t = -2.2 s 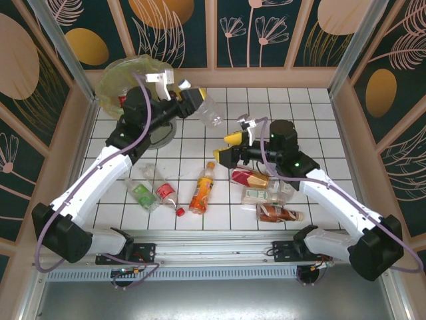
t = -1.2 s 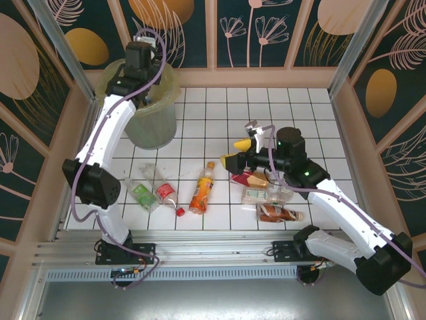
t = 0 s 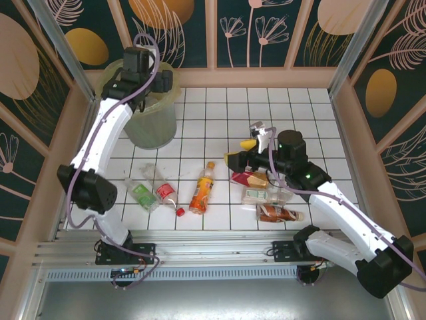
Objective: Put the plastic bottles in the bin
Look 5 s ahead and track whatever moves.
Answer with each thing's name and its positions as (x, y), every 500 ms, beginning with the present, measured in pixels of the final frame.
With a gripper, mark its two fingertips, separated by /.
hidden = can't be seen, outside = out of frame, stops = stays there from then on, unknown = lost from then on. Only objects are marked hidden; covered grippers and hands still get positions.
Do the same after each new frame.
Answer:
red and gold labelled bottle: (254, 179) (254, 179) (254, 179) (254, 181) (256, 183) (256, 182) (255, 181) (251, 179) (246, 177) (242, 174) (242, 173)
robot's left gripper: (144, 75)/(166, 76) (172, 102)/(188, 104) (177, 121)/(188, 128) (175, 121)/(186, 129) stops
robot's right gripper: (225, 155)/(240, 145) (231, 158)/(249, 150) (231, 176)/(251, 167) (230, 182)/(249, 169) (232, 182)/(249, 167) (230, 175)/(251, 163) (237, 183)/(259, 172) (238, 184)/(259, 172) (230, 173)/(245, 164) (219, 157)/(235, 148) (220, 161)/(239, 150)

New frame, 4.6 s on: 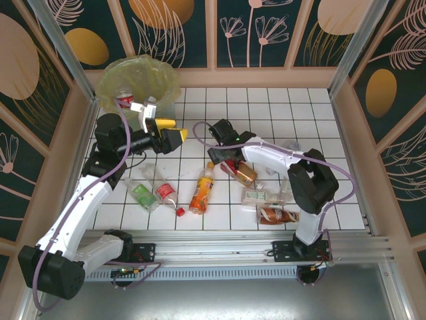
red and gold labelled bottle: (242, 173) (242, 173) (241, 173) (239, 170) (234, 162) (230, 157) (230, 155) (228, 143) (223, 132) (219, 137) (214, 143)
robot's left gripper: (175, 123)/(186, 130) (175, 123)/(186, 131) (175, 123)/(186, 131) (175, 123)/(186, 131) (175, 123)/(186, 131) (175, 123)/(186, 131) (176, 127)/(186, 134) (189, 141)/(198, 146) (198, 137)/(205, 142) (206, 129)/(209, 138) (209, 126)/(208, 136)
robot's right gripper: (216, 155)/(234, 146) (223, 163)/(242, 152) (229, 172)/(247, 162) (231, 174)/(244, 167) (222, 160)/(236, 151) (226, 166)/(241, 157) (229, 167)/(241, 160) (228, 152)/(240, 147) (224, 146)/(229, 141) (223, 152)/(223, 146) (220, 159)/(219, 153)

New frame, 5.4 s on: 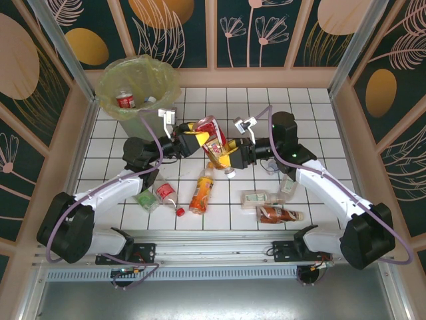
red and gold labelled bottle: (214, 143) (216, 128) (193, 111) (163, 92) (144, 85) (143, 91) stops
robot's left gripper: (210, 128)/(208, 134) (208, 116)/(211, 123) (177, 65)/(192, 71) (136, 43)/(155, 45) (135, 67)/(151, 69) (133, 78)/(150, 82) (133, 78)/(157, 81) (135, 75)/(161, 75) (174, 120)/(186, 123) (177, 121)/(189, 126) (178, 122)/(189, 127)
robot's right gripper: (220, 160)/(219, 154) (224, 159)/(224, 147) (231, 150)/(239, 137) (231, 153)/(240, 141) (231, 155)/(241, 144) (230, 155)/(241, 145) (234, 147)/(250, 141) (252, 145)/(270, 149) (269, 154)/(287, 163) (268, 160)/(285, 169) (269, 160)/(284, 167)

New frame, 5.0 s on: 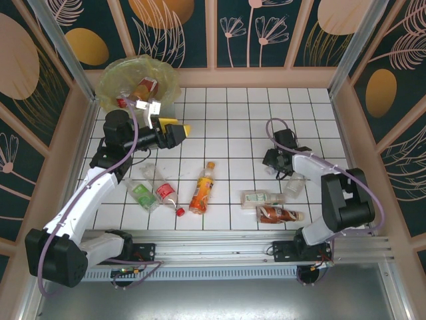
bluish clear bottle: (284, 157) (278, 149) (259, 137) (232, 130) (227, 132) (221, 134) (209, 122) (184, 95) (155, 81) (152, 83) (156, 90)
robot's left gripper: (178, 122)/(189, 127) (183, 125)/(195, 130) (193, 131)/(203, 131) (206, 126)/(210, 123) (213, 122)/(213, 119) (215, 122)/(215, 119) (214, 115)/(217, 112) (172, 73)/(182, 72) (135, 46)/(152, 46) (137, 70)/(152, 74) (141, 84)/(159, 89)
robot's right gripper: (269, 161)/(284, 167) (269, 153)/(280, 157) (250, 141)/(261, 142) (227, 146)/(234, 143) (220, 151)/(225, 147) (217, 153)/(222, 149) (215, 156)/(224, 146) (225, 152)/(238, 140) (229, 154)/(244, 144) (233, 155)/(248, 145) (233, 155)/(249, 146)

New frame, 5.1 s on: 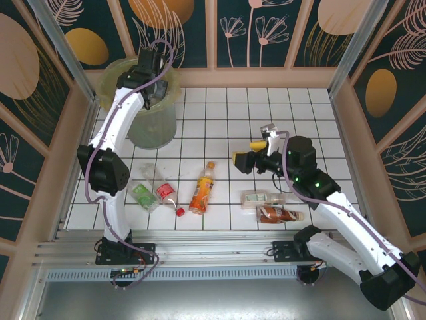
clear bottle with white-green label: (298, 183) (298, 183) (298, 183) (297, 183) (292, 179) (279, 160) (249, 141) (225, 144) (221, 145) (214, 128) (204, 108)
robot's left gripper: (140, 84)/(158, 89) (134, 75)/(161, 74) (172, 121)/(187, 122) (174, 130)/(188, 133) (176, 131)/(189, 133) (184, 133)/(197, 135) (202, 128)/(210, 128) (214, 122)/(216, 126) (215, 123)/(216, 125) (214, 122)/(215, 124) (201, 92)/(208, 94)
robot's right gripper: (234, 154)/(250, 145) (262, 145)/(283, 152) (287, 159)/(309, 172) (288, 172)/(307, 185) (285, 176)/(298, 184) (275, 160)/(286, 165) (242, 146)/(249, 143) (224, 152)/(227, 148) (221, 153)/(223, 148) (219, 155)/(223, 147) (226, 152)/(236, 141)

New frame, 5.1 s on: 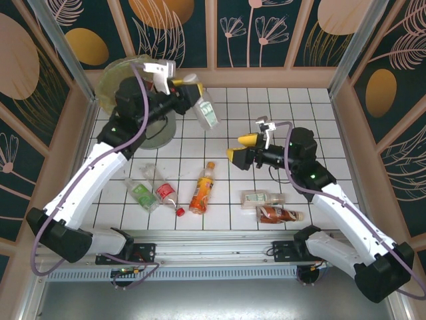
clear bottle with white-green label: (202, 104) (165, 86) (138, 72) (131, 81) (126, 88) (125, 89) stops
robot's left gripper: (192, 82)/(200, 84) (139, 54)/(153, 55) (124, 44)/(137, 45) (123, 59)/(135, 61) (120, 75)/(135, 78) (125, 69)/(147, 70) (157, 90)/(175, 88) (174, 122)/(188, 125) (175, 126)/(188, 130) stops
robot's right gripper: (228, 151)/(238, 140) (227, 153)/(240, 142) (233, 155)/(245, 140) (234, 158)/(245, 142) (232, 154)/(246, 141) (234, 150)/(250, 141) (252, 151)/(272, 158) (253, 177)/(274, 188) (270, 189)/(290, 206) (267, 187)/(286, 204) (264, 185)/(282, 201)

